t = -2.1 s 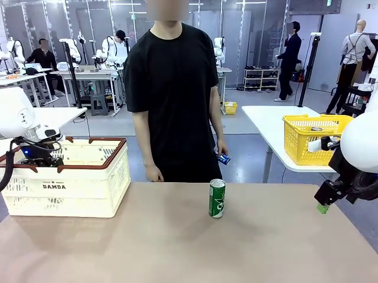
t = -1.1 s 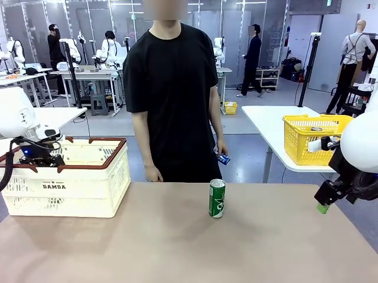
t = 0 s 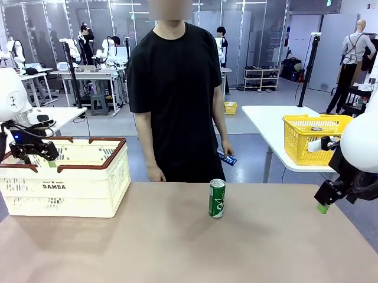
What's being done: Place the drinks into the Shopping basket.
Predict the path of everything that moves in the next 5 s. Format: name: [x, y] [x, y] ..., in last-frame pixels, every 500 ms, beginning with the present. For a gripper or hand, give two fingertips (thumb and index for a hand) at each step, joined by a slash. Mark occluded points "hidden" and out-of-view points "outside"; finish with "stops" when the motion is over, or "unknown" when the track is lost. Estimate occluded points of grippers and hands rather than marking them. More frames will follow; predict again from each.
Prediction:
blue Pocari Sweat can: [226, 157] [236, 157] [246, 157] [257, 152] [256, 139] [252, 140] [251, 142] [254, 148] [263, 179] [272, 209] [273, 212]
hand on the left: [165, 180]/[160, 184] [171, 180]/[167, 183] [178, 180]/[173, 183] [185, 179]/[181, 182] [188, 180]/[183, 184] [184, 181]/[179, 184] [183, 181]/[177, 185] [180, 181]/[174, 185] [177, 180]/[172, 185] [177, 180]/[173, 184] [190, 179]/[186, 183]
hand on the right: [226, 156]/[233, 158] [236, 155]/[243, 157] [245, 154]/[253, 157] [256, 148]/[263, 152] [255, 135]/[260, 147] [249, 136]/[255, 147] [250, 137]/[255, 148] [253, 143]/[259, 154] [261, 175]/[272, 182] [271, 199]/[286, 202] [282, 168]/[294, 169]
robot's left gripper: [52, 168]/[30, 166] [52, 168]/[30, 166] [56, 146]/[36, 143] [51, 142]/[36, 134] [30, 176]/[29, 159] [33, 183]/[35, 166] [82, 167]/[85, 151] [125, 173]/[133, 157] [155, 182]/[161, 167] [163, 185]/[169, 171] [140, 180]/[148, 166]

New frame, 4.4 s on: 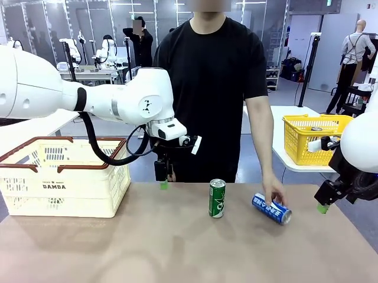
blue Pocari Sweat can: [272, 209] [273, 211] [274, 214] stops
blue Pocari Sweat can: [315, 141] [315, 141] [315, 141] [315, 141] [315, 141] [313, 108] hidden hidden hidden [156, 178] [151, 182]
hand on the left: [175, 180]/[171, 184] [187, 179]/[183, 183] [200, 178]/[196, 182] [213, 177]/[209, 182] [196, 179]/[192, 182] [186, 179]/[182, 183] [197, 166]/[193, 173] [196, 163]/[192, 170] [177, 173]/[172, 178] [160, 178]/[154, 183] [155, 177]/[149, 185]
hand on the right: [269, 205]/[285, 208] [280, 174]/[293, 176] [290, 143]/[300, 143] [301, 111]/[308, 111] [309, 129]/[321, 130] [308, 101]/[320, 96] [246, 135]/[253, 138] [209, 154]/[213, 163] outside outside outside
robot's left gripper: [165, 187]/[170, 172] [144, 179]/[151, 165] [132, 181]/[140, 166] [135, 184]/[143, 169] [165, 184]/[172, 168] [198, 185]/[204, 168] [209, 186]/[213, 170] [211, 189]/[216, 174] [214, 193]/[218, 178] [215, 198]/[219, 183] [216, 200]/[219, 186]

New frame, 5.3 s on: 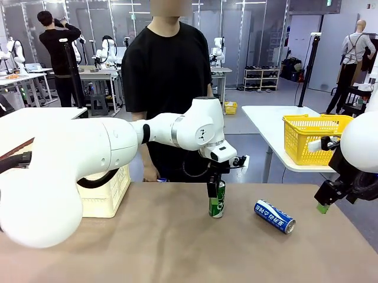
green soda can: [217, 199] [217, 199] [216, 202] [215, 180] [195, 149] [168, 142] [164, 141] [159, 139] [140, 134] [102, 123] [78, 121]
blue Pocari Sweat can: [155, 182] [174, 180] [185, 180] [196, 183] [196, 180] [190, 178] [181, 176] [172, 173] [166, 172] [165, 172] [163, 172]
hand on the left: [159, 177]/[154, 185] [174, 178]/[171, 185] [186, 177]/[182, 184] [198, 178]/[194, 185] [201, 176]/[193, 183] [195, 176]/[186, 182] [185, 173]/[178, 180] [176, 169]/[169, 179] [169, 167]/[163, 177] [168, 167]/[161, 177] [166, 168]/[160, 177]
hand on the right: outside [227, 154]/[230, 160] [240, 158]/[243, 163] [250, 158]/[252, 164] [253, 160]/[255, 166] [253, 164]/[256, 169] [247, 165]/[250, 171] [242, 166]/[243, 172] [237, 166]/[239, 173] [236, 167]/[237, 173] [234, 167]/[236, 173]
robot's left gripper: [216, 200]/[218, 190] [217, 197]/[218, 194] [216, 201]/[218, 192] [214, 181]/[216, 172] [193, 149]/[196, 141] [167, 141]/[172, 133] [168, 146]/[172, 138] [168, 145]/[172, 137] [137, 127]/[140, 119] [93, 116]/[94, 109] [70, 123]/[69, 116]

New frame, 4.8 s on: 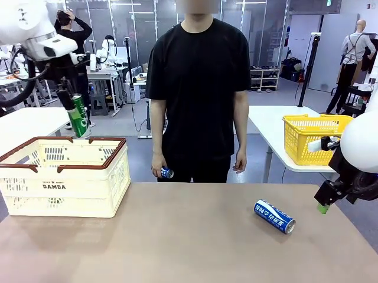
green soda can: [79, 116] [76, 128] [75, 137] [75, 139] [73, 149] [73, 157] [73, 160] [75, 166] [77, 174] [79, 181] [79, 186]
hand on the right: [234, 167]/[236, 173] [233, 168]/[235, 174] [232, 169]/[234, 175] [232, 169]/[235, 175] [233, 169]/[235, 175] [230, 169]/[232, 175] [227, 169]/[229, 174] [228, 168]/[230, 173] [232, 167]/[234, 173] [234, 167]/[237, 172] [230, 165]/[232, 170]
robot's left gripper: [78, 117]/[78, 110] [72, 130]/[66, 126] [79, 135]/[69, 132] [79, 136]/[69, 133] [78, 147]/[67, 145] [80, 157]/[67, 156] [80, 157]/[67, 156] [81, 162]/[68, 161] [86, 171]/[73, 170] [88, 179]/[74, 178] [86, 184]/[73, 183]

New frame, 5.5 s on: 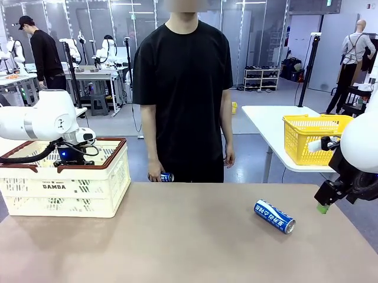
blue Pocari Sweat can: [161, 177] [154, 176] [151, 176] [152, 176] [163, 177] [172, 177] [177, 177] [180, 176] [176, 176] [170, 175] [164, 176]
hand on the left: [164, 172]/[159, 182] [157, 172]/[152, 182] [154, 171]/[149, 182] [155, 171]/[150, 182] [165, 171]/[161, 182] [175, 171]/[170, 182] [180, 172]/[176, 182] [183, 172]/[178, 182] [179, 171]/[173, 181] [172, 170]/[167, 181] [167, 171]/[162, 182]
hand on the right: [226, 163]/[227, 168] [218, 164]/[221, 169] [216, 164]/[218, 169] [218, 164]/[220, 169] [227, 163]/[229, 168] [234, 162]/[236, 167] [240, 163]/[242, 168] [244, 165]/[247, 169] [241, 166]/[243, 171] [235, 167]/[238, 172] [229, 166]/[232, 171]
robot's left gripper: [86, 185]/[72, 184] [87, 183]/[66, 181] [84, 180]/[64, 178] [85, 180]/[64, 178] [85, 179]/[65, 177] [80, 162]/[60, 159] [70, 152]/[50, 145] [61, 166]/[49, 152] [34, 212]/[38, 192] [20, 216]/[29, 196] [21, 216]/[30, 196]
robot's right gripper: [349, 202]/[322, 210] [349, 202]/[322, 210] [349, 202]/[322, 210] [349, 202]/[322, 210] [349, 202]/[322, 210] [349, 202]/[322, 210] [349, 202]/[322, 210] [349, 202]/[322, 210] [349, 202]/[322, 210] [348, 202]/[322, 210] [318, 181]/[300, 194]

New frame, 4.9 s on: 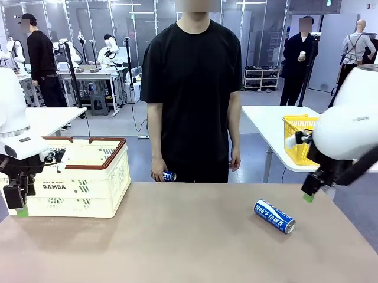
blue Pocari Sweat can: [275, 216] [275, 216] [275, 216] [275, 216] [275, 216] [276, 216] [277, 215] [278, 212] [278, 207] [259, 204] [241, 202]
blue Pocari Sweat can: [165, 176] [163, 177] [164, 177] [168, 177] [172, 177] [173, 177] [175, 177] [168, 176] [161, 177] [158, 177] [156, 177]
hand on the left: [167, 171]/[162, 182] [166, 172]/[161, 182] [166, 172]/[162, 182] [170, 172]/[166, 182] [174, 171]/[171, 182] [176, 171]/[172, 182] [177, 171]/[173, 182] [170, 171]/[166, 182] [162, 171]/[159, 182] [160, 171]/[156, 182] [158, 171]/[154, 182]
hand on the right: [230, 166]/[232, 171] [228, 164]/[230, 169] [227, 163]/[229, 168] [232, 163]/[234, 168] [236, 164]/[238, 169] [238, 165]/[240, 170] [239, 166]/[242, 171] [233, 165]/[234, 170] [225, 164]/[227, 169] outside outside
robot's right gripper: [325, 185]/[307, 198] [305, 175]/[288, 187] [298, 177]/[281, 189] [291, 191]/[274, 203] [287, 204]/[272, 215] [285, 209]/[269, 220] [282, 210]/[271, 218] [280, 213]/[275, 216] [282, 206]/[271, 212] [283, 184]/[271, 191] [265, 186]/[253, 193]

